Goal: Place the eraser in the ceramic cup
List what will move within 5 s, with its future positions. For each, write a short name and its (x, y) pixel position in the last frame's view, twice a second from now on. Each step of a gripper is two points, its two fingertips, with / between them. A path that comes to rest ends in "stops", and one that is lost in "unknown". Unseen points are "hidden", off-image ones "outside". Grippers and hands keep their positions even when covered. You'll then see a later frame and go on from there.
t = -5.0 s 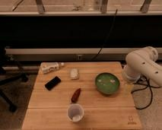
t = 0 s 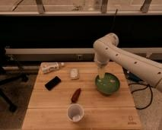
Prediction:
robot's right gripper: (101, 78)/(95, 63) (96, 78)/(90, 63) (91, 77)/(84, 62) (86, 77)/(79, 63) (83, 76)/(76, 63) (80, 77)/(72, 64) (76, 77)/(68, 64) (72, 78)/(63, 66) (69, 78)/(60, 68) (67, 78)/(57, 68) (66, 78)/(55, 69)

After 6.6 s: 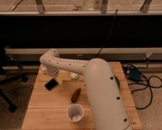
black eraser: (53, 83) (53, 82) (54, 81) (55, 80) (55, 79) (56, 78) (56, 77) (57, 76) (59, 78) (60, 81) (62, 83)
robot's right gripper: (60, 85)/(48, 78) (60, 87)/(48, 80) (58, 87)/(49, 82) (56, 86)/(50, 83) (55, 81)/(54, 81) (56, 78)/(55, 78) (55, 77)/(54, 76) (57, 77)/(56, 76) (58, 77)/(57, 76) (59, 78)/(58, 78) (61, 81)/(60, 80)

